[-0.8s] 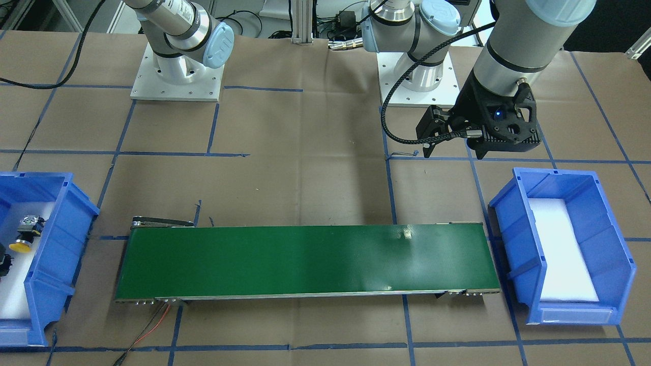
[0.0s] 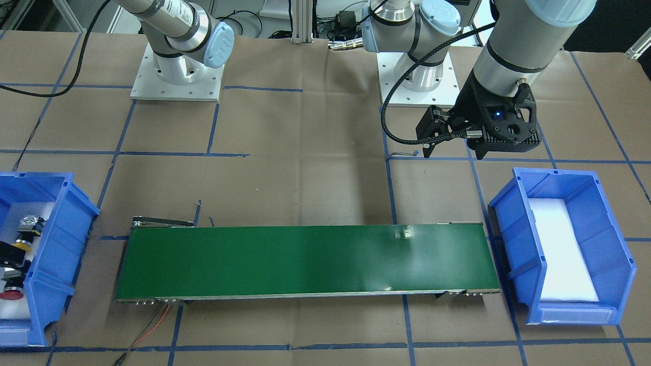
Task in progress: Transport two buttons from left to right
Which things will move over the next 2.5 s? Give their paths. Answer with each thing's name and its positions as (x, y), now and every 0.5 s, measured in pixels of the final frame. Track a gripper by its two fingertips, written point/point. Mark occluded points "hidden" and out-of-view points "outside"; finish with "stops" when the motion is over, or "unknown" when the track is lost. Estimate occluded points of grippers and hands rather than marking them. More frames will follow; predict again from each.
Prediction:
robot's right gripper: (25, 268)/outside outside (78, 195)/(20, 198) (191, 169)/(136, 168) (197, 146)/(144, 144) (198, 143)/(145, 141)

